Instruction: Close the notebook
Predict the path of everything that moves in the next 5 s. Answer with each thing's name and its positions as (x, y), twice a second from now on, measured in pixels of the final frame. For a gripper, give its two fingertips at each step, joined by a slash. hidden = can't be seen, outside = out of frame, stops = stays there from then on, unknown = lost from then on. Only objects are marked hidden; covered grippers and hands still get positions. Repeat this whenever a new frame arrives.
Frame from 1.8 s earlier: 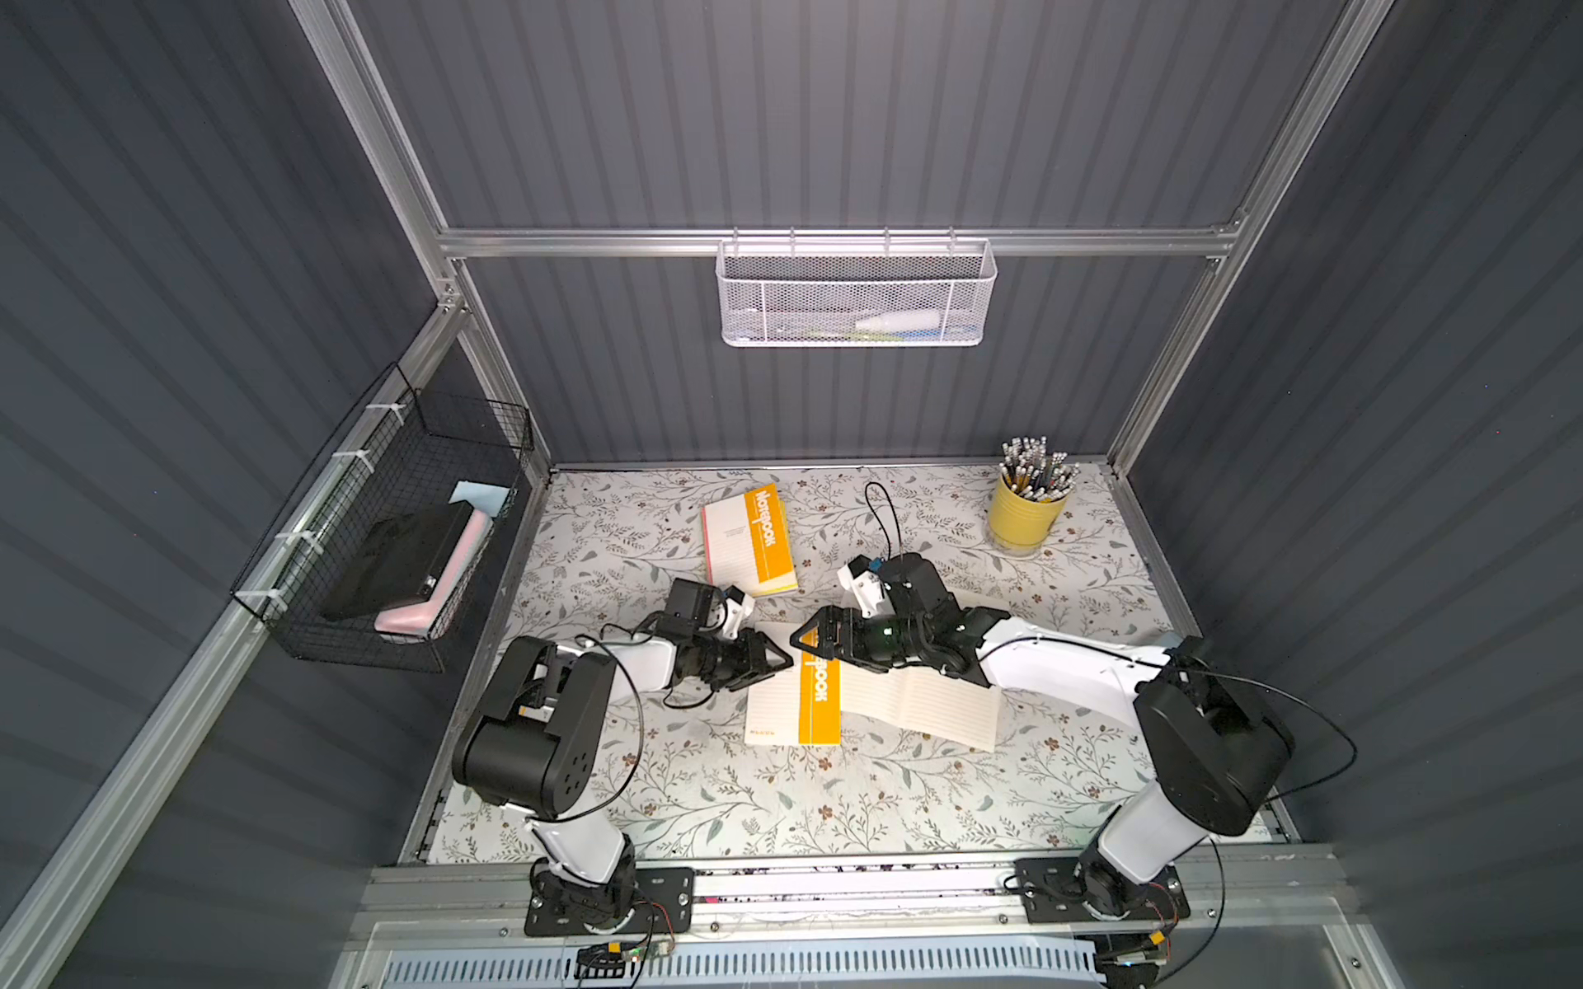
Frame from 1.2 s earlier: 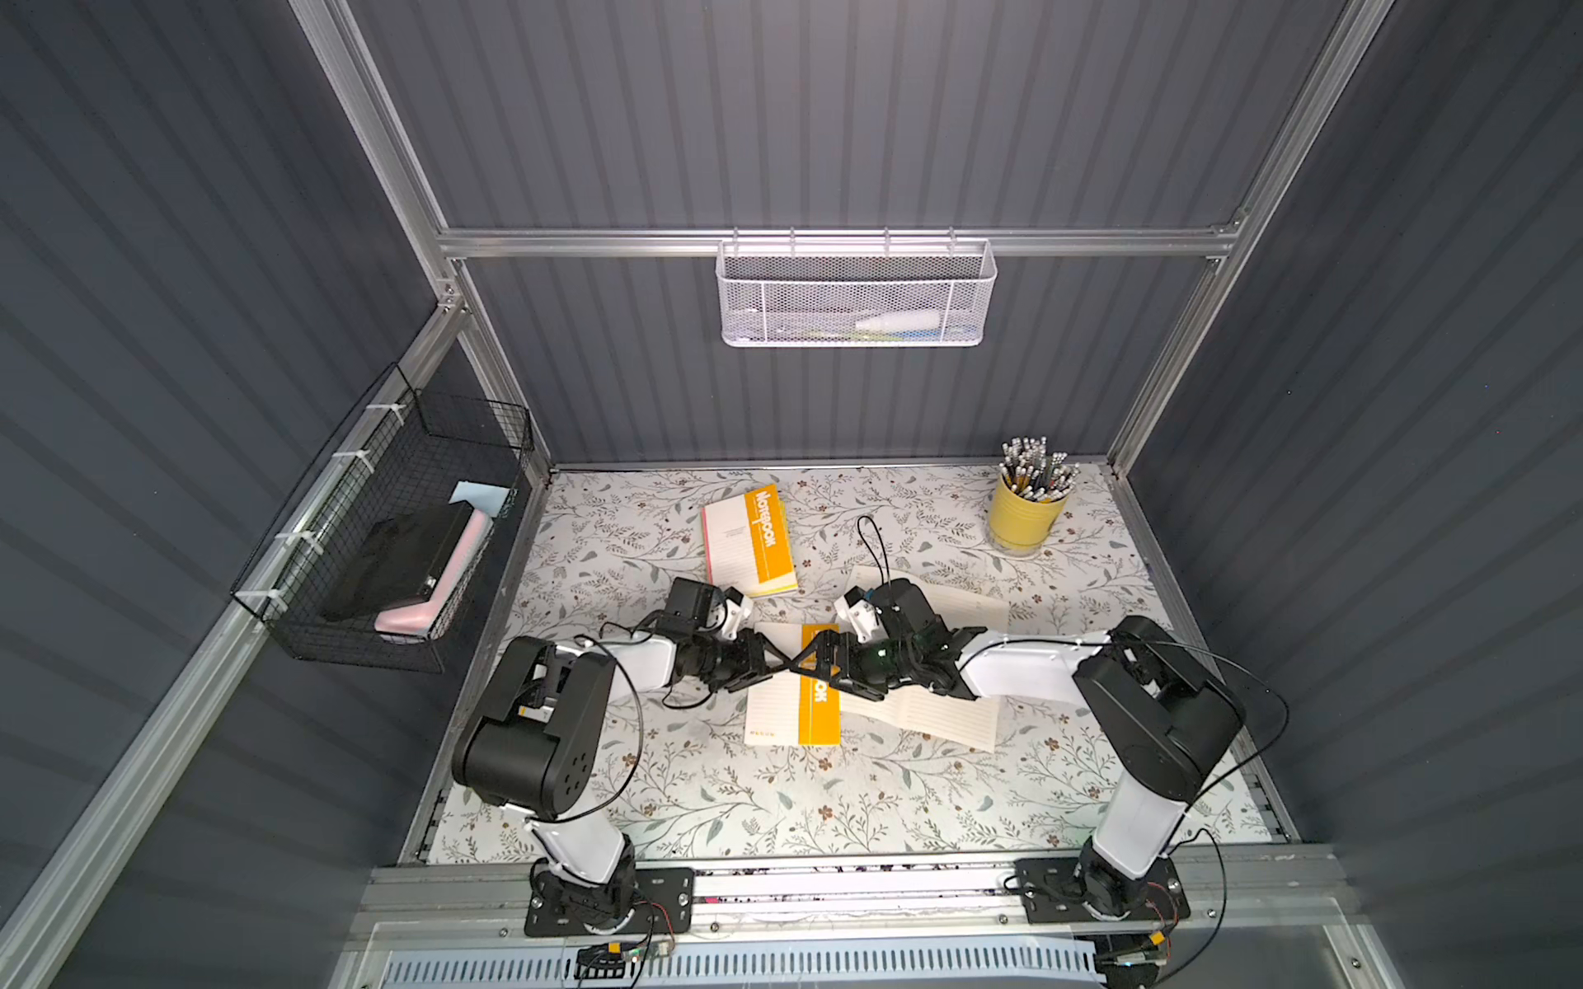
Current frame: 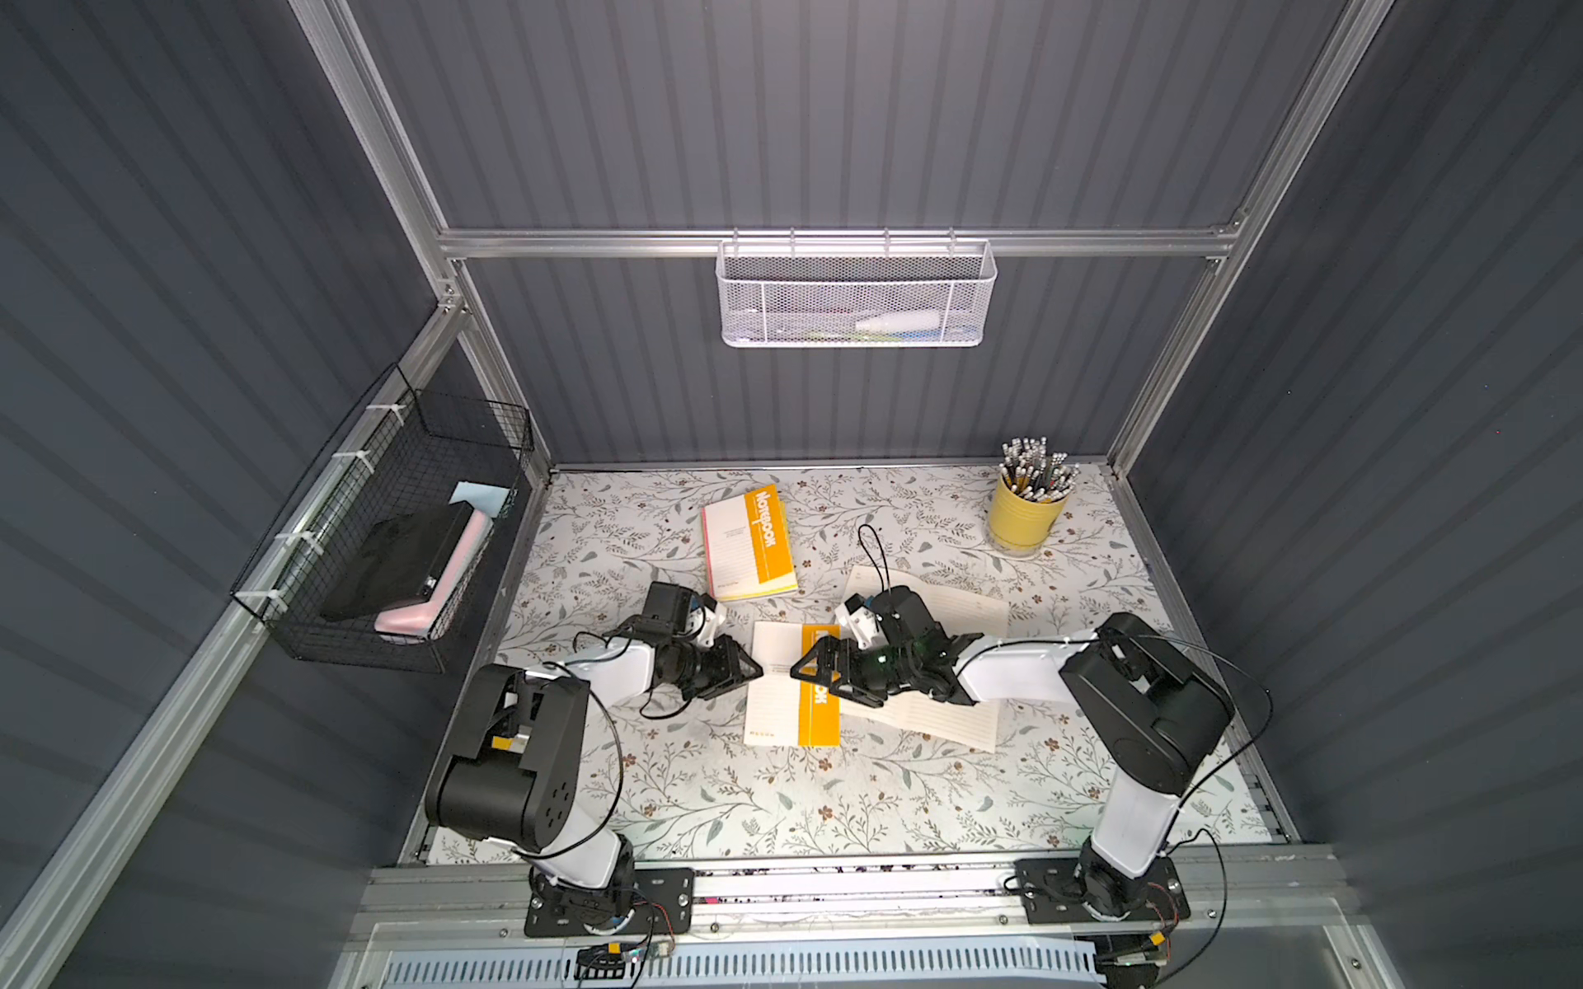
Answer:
white and orange notebook: (794, 685) (794, 685) (794, 685) (794, 685) (794, 627) (764, 547) (747, 517) (747, 519) (747, 531) (750, 541) (752, 549)
robot's left gripper: (747, 680)/(762, 672) (746, 689)/(756, 682) (755, 693)/(762, 688) (760, 691)/(760, 691) (761, 633)/(762, 632) (732, 551)/(733, 550) (715, 513)/(716, 512) (717, 523)/(717, 522) (717, 536)/(717, 535) (717, 544)/(718, 544) (719, 557)/(719, 557)
robot's right gripper: (791, 674)/(828, 691) (791, 675)/(828, 691) (791, 676)/(828, 692) (791, 676)/(828, 692) (793, 643)/(832, 655) (828, 608)/(866, 623) (831, 619)/(869, 635) (834, 625)/(872, 641) stops

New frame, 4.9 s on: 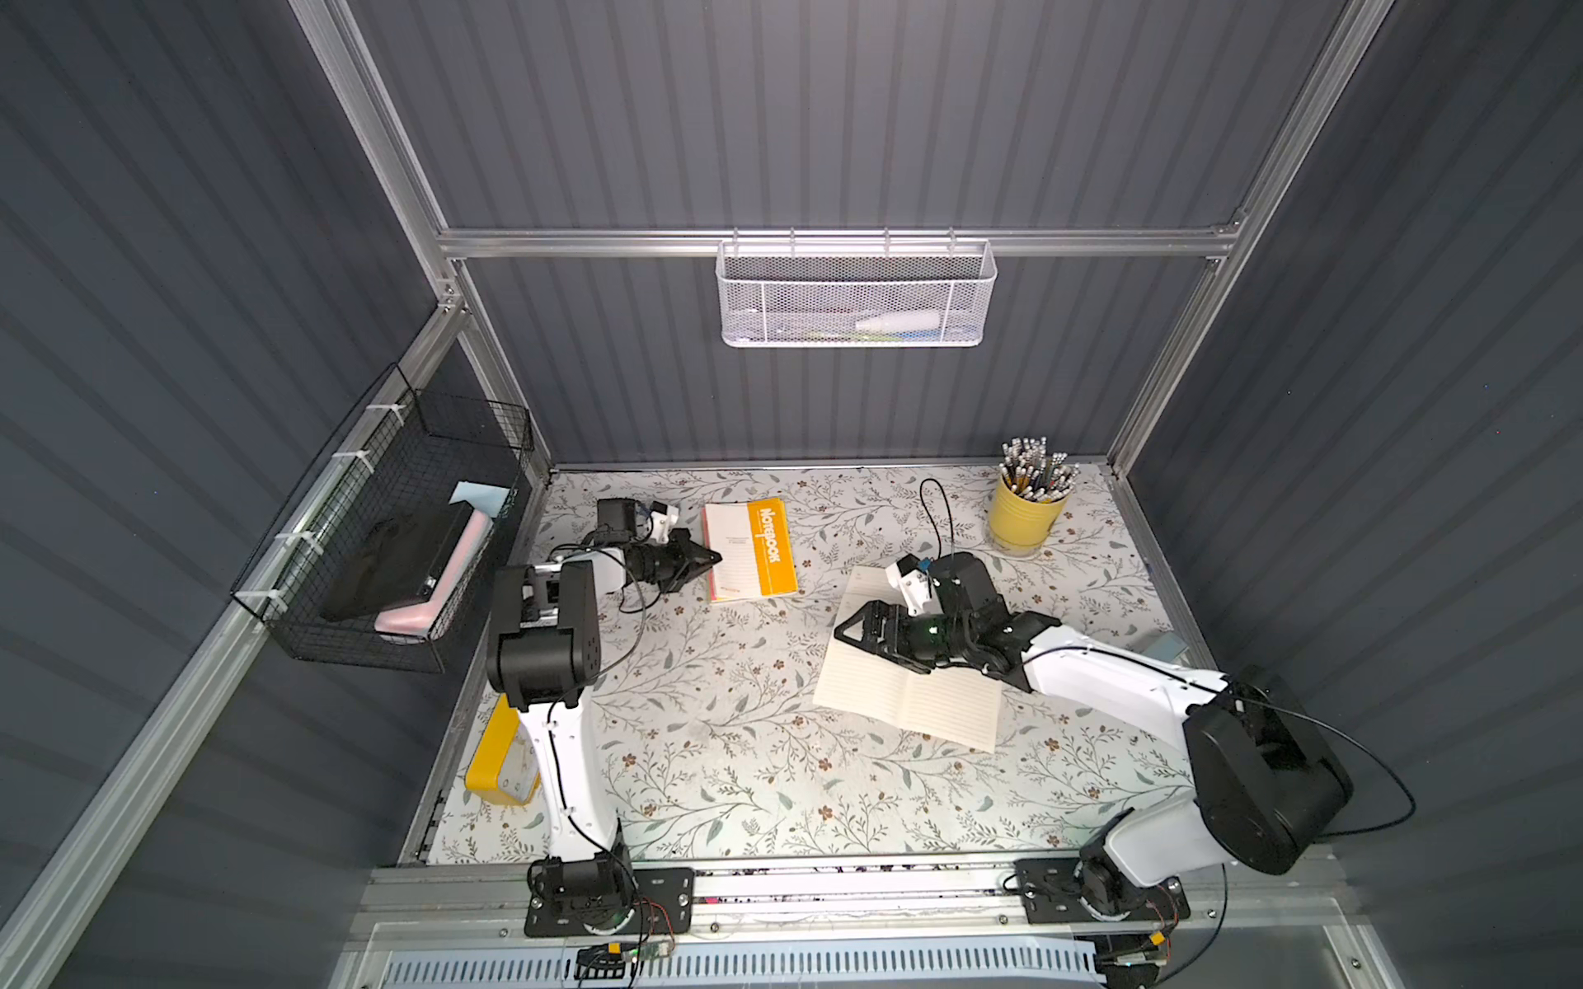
robot's left gripper: (719, 557)/(719, 557) (718, 549)/(718, 549) (716, 550)/(719, 546) (710, 545)/(716, 539) (703, 542)/(710, 536) (764, 614)/(777, 607) (789, 672)/(806, 665) (800, 675)/(818, 668) (814, 668)/(832, 661) (828, 670)/(844, 663) (835, 673)/(849, 666)
robot's right gripper: (836, 633)/(874, 649) (835, 633)/(874, 650) (835, 633)/(873, 649) (834, 635)/(872, 652) (834, 635)/(872, 652) (905, 629)/(940, 654) (940, 654)/(979, 686) stops

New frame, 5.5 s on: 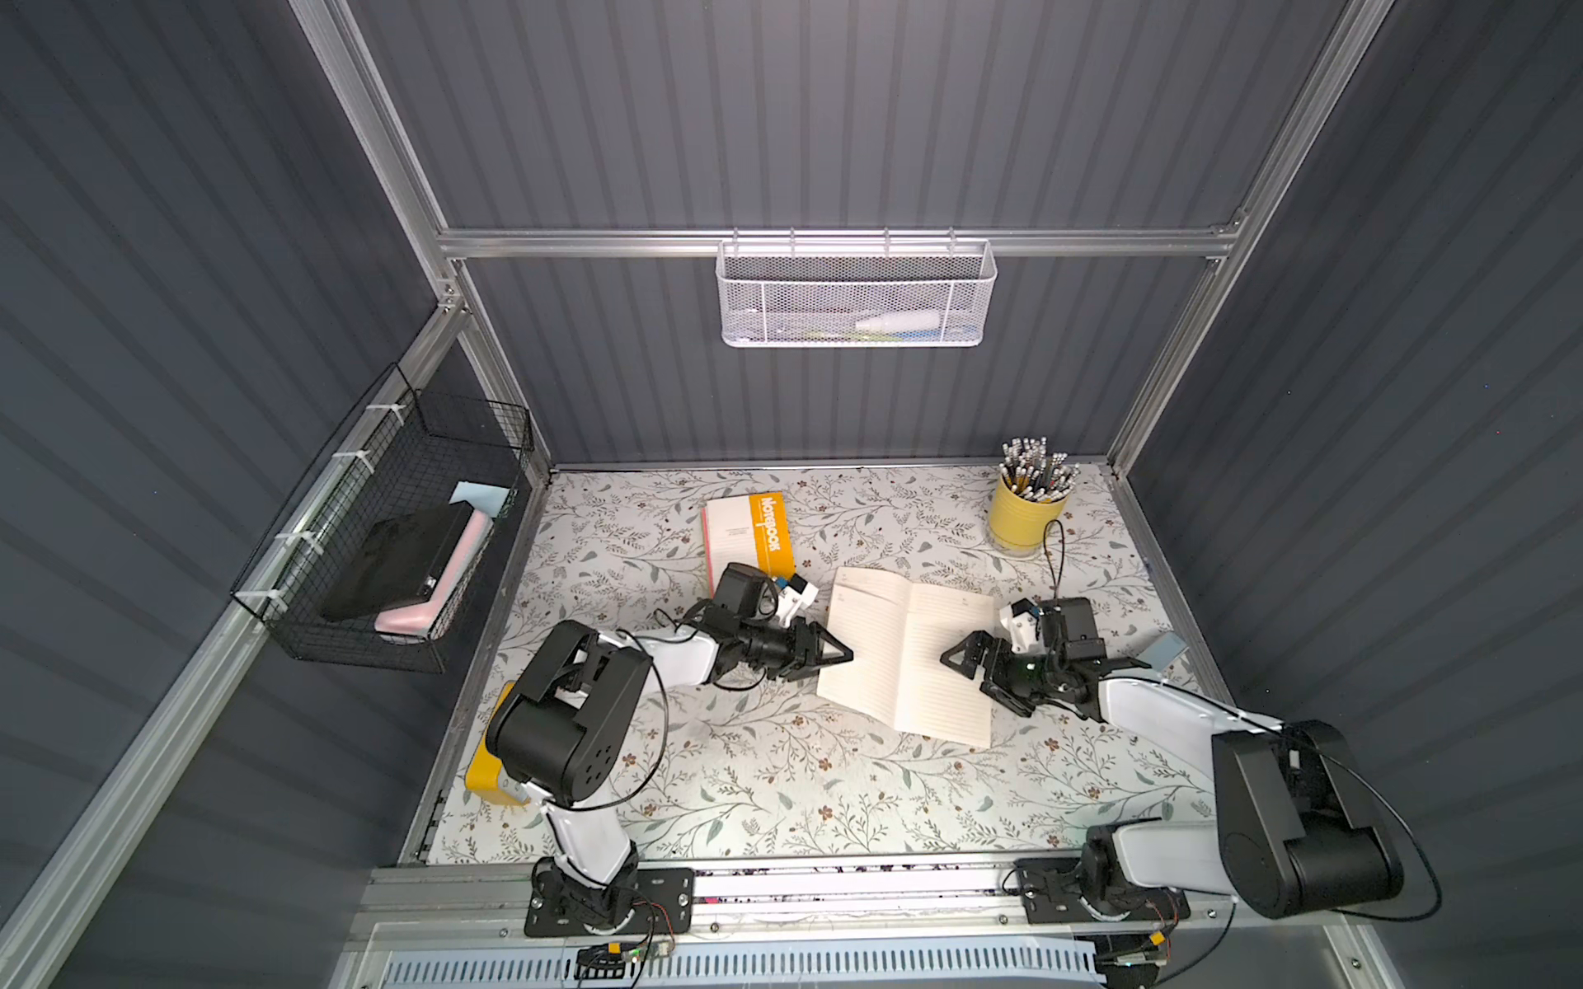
white and orange notebook: (908, 655) (920, 655) (913, 647) (850, 637) (821, 650) (810, 664) (810, 675) (820, 679) stops
robot's left gripper: (840, 666)/(853, 658) (877, 653)/(882, 650) (876, 638)/(876, 638) (805, 621)/(806, 621) (783, 646)/(784, 645) (765, 660)/(766, 660) (761, 658)/(772, 655) (793, 640)/(806, 636) (820, 633)/(834, 629) (820, 642)/(834, 638) (821, 656)/(834, 652)
robot's right gripper: (942, 660)/(981, 689) (941, 659)/(979, 688) (946, 647)/(986, 675) (876, 642)/(916, 662) (819, 648)/(857, 665) (809, 660)/(847, 677) (807, 665)/(845, 681) (806, 665)/(845, 681) (816, 656)/(857, 670) (843, 654)/(890, 665) (842, 644)/(886, 656)

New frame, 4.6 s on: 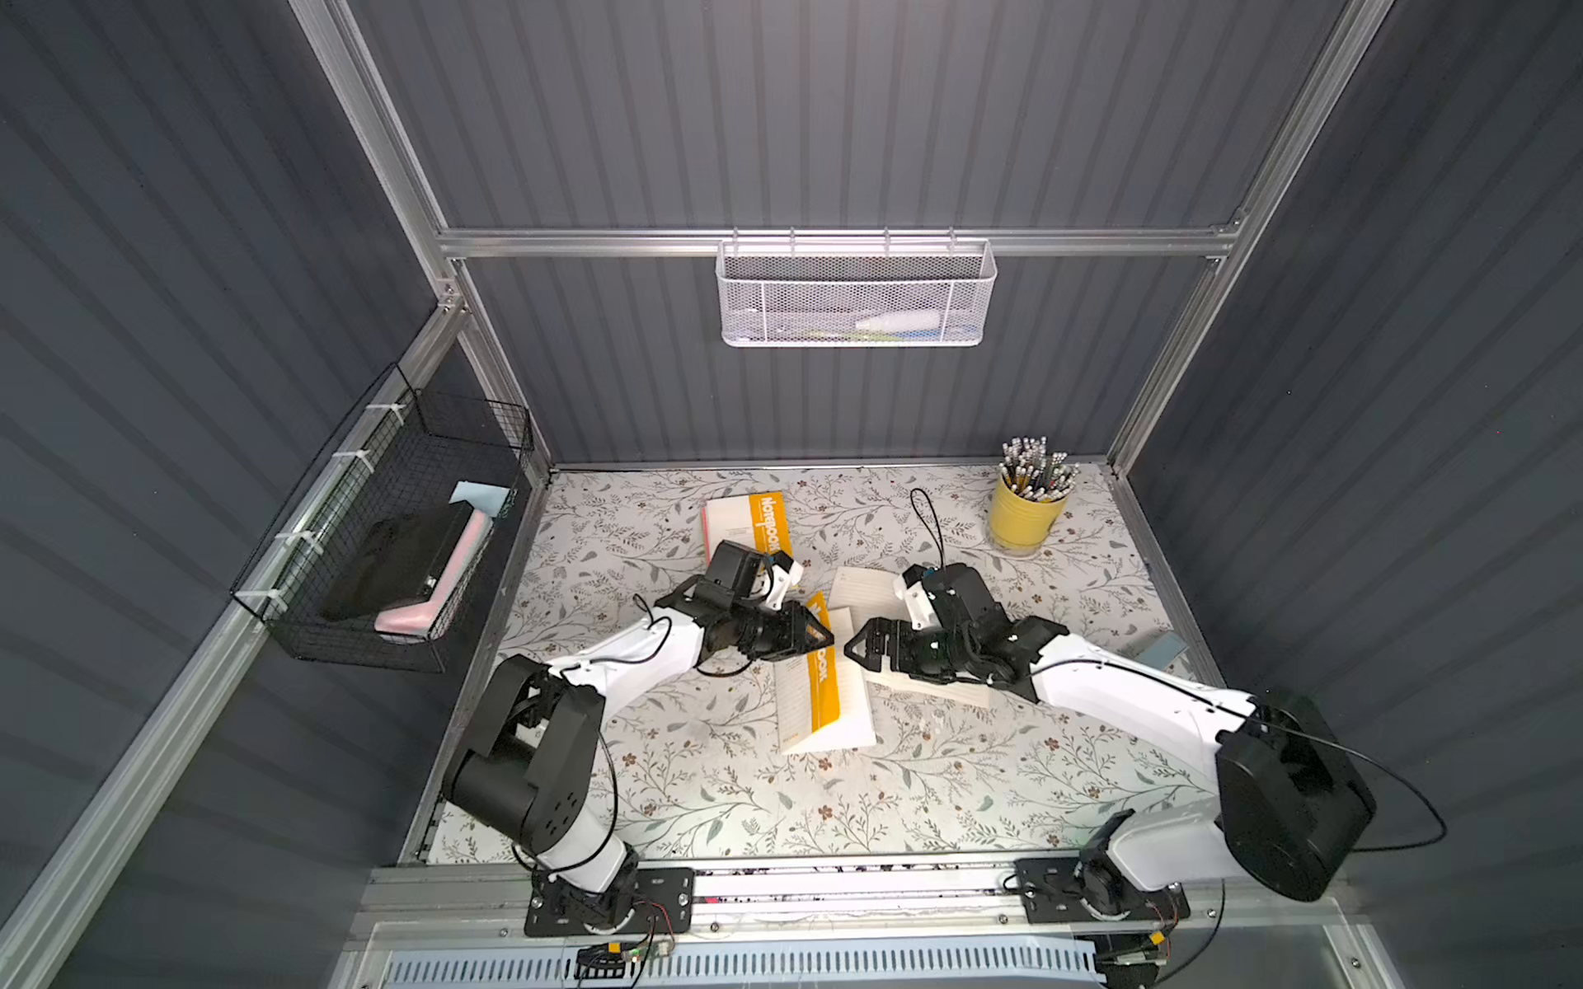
robot's left gripper: (820, 645)/(834, 641) (821, 659)/(834, 655) (819, 672)/(831, 668) (815, 678)/(827, 674) (783, 673)/(794, 669) (769, 698)/(778, 693) (770, 693)/(780, 688) (775, 695)/(784, 689) (782, 697)/(786, 695) (784, 696)/(784, 696) (781, 652)/(781, 652)
robot's right gripper: (846, 650)/(893, 661) (839, 645)/(881, 657) (827, 648)/(865, 663) (822, 664)/(860, 681) stops

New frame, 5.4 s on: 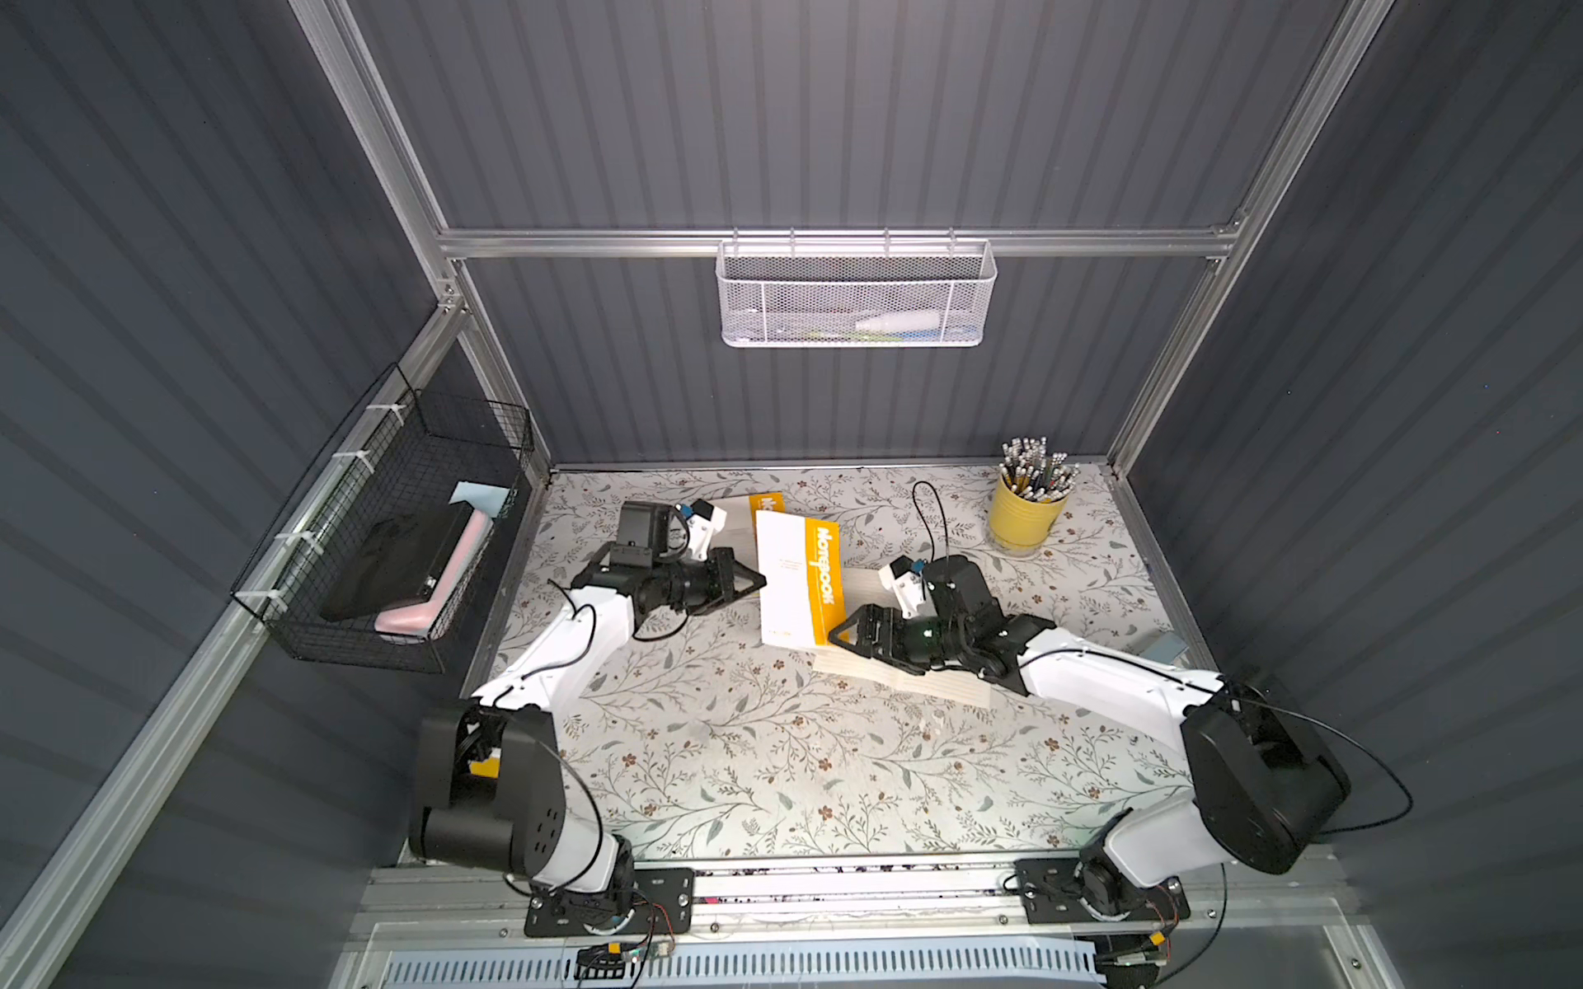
white and orange notebook: (801, 581) (768, 530) (756, 519) (756, 525) (753, 535) stops
robot's left gripper: (763, 582)/(764, 581) (730, 525)/(730, 525) (721, 518)/(721, 518) (722, 523)/(723, 523) (716, 530)/(716, 530) (716, 538)/(716, 537) (716, 542)/(716, 542) (712, 542)/(713, 541) (709, 543)/(713, 538) (698, 540)/(704, 534) (747, 572)/(758, 566)
robot's right gripper: (830, 637)/(868, 651) (832, 598)/(869, 612) (832, 595)/(869, 610) (832, 595)/(869, 610) (833, 601)/(871, 616) (835, 604)/(872, 619) (836, 606)/(873, 621) (836, 607)/(873, 623) (835, 609)/(873, 624) (836, 612)/(873, 628) (885, 612)/(921, 633)

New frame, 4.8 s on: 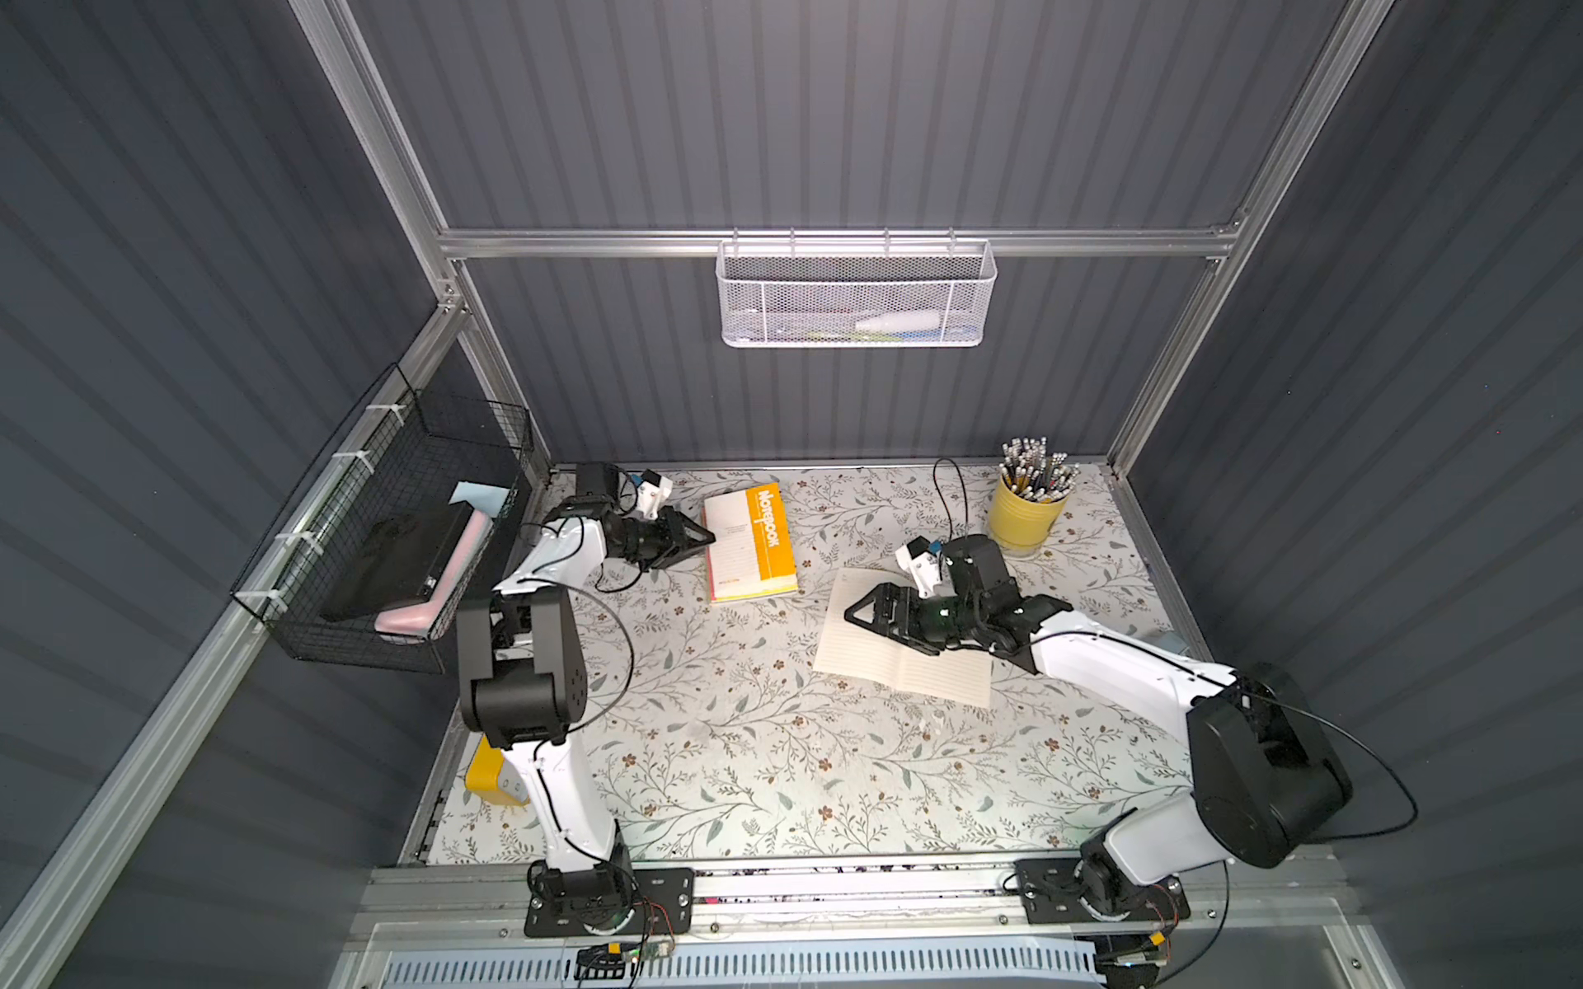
robot's left gripper: (706, 545)/(716, 538) (793, 628)/(805, 622) (807, 639)/(822, 634) (809, 628)/(825, 623) (816, 627)/(832, 621) (825, 623)/(840, 617) (842, 630)/(857, 623) (866, 626)/(881, 620) (895, 603)/(910, 597) (911, 596)/(925, 590) (924, 588)/(941, 584)
robot's right gripper: (846, 615)/(883, 631) (931, 611)/(968, 637) (952, 631)/(987, 661) stops

